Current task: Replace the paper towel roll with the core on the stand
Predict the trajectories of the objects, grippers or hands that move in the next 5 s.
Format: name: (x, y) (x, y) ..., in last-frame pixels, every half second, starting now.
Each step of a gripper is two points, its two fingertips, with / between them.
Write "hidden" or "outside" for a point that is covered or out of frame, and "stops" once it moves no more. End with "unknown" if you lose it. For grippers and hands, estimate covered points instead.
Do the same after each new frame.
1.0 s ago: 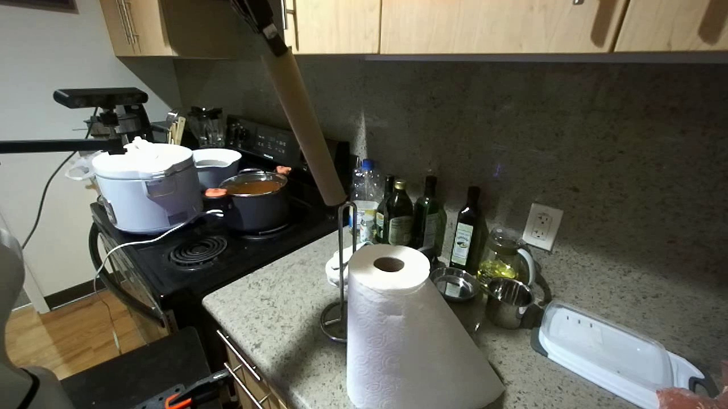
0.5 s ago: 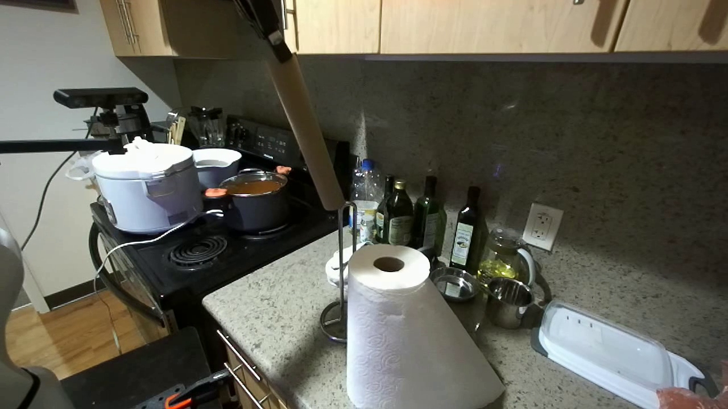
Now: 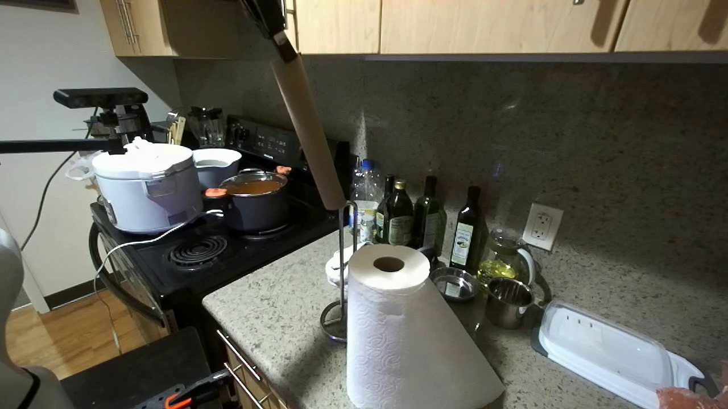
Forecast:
brown cardboard core: (311, 133) (307, 127) (306, 123) (308, 122) (314, 126) (319, 131) (324, 137) (329, 146) (333, 158) (335, 179) (335, 196)
gripper: (294, 59)/(293, 59) (293, 56)/(293, 56) (287, 44)/(286, 44) (292, 46)/(291, 46) (298, 50)/(298, 50) (305, 57)/(305, 58) (313, 66)/(313, 66) (318, 77)/(318, 77) (324, 91)/(324, 91) (336, 110)/(336, 110) (340, 140)/(340, 140)

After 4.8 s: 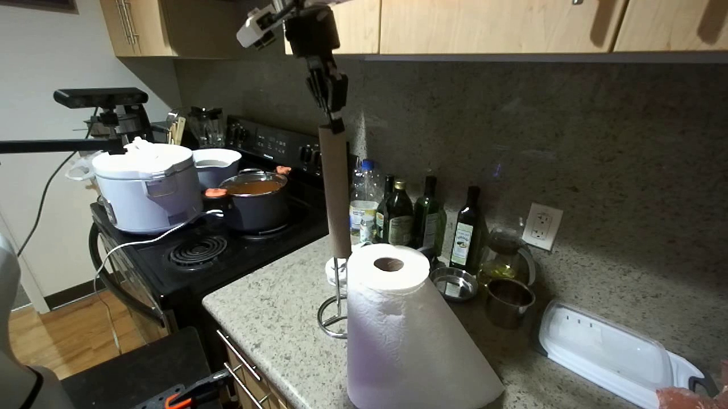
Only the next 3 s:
brown cardboard core: (337, 191) (333, 205) (329, 217) (328, 232) (327, 250) (327, 260) (327, 262)
metal paper towel stand: (341, 273) (335, 276) (331, 276) stops
gripper: (339, 131)/(339, 131) (339, 147)/(338, 147) (333, 160)/(333, 160) (333, 177)/(333, 177) (329, 190)/(329, 190) (327, 199)/(320, 194) (322, 180)/(303, 169)

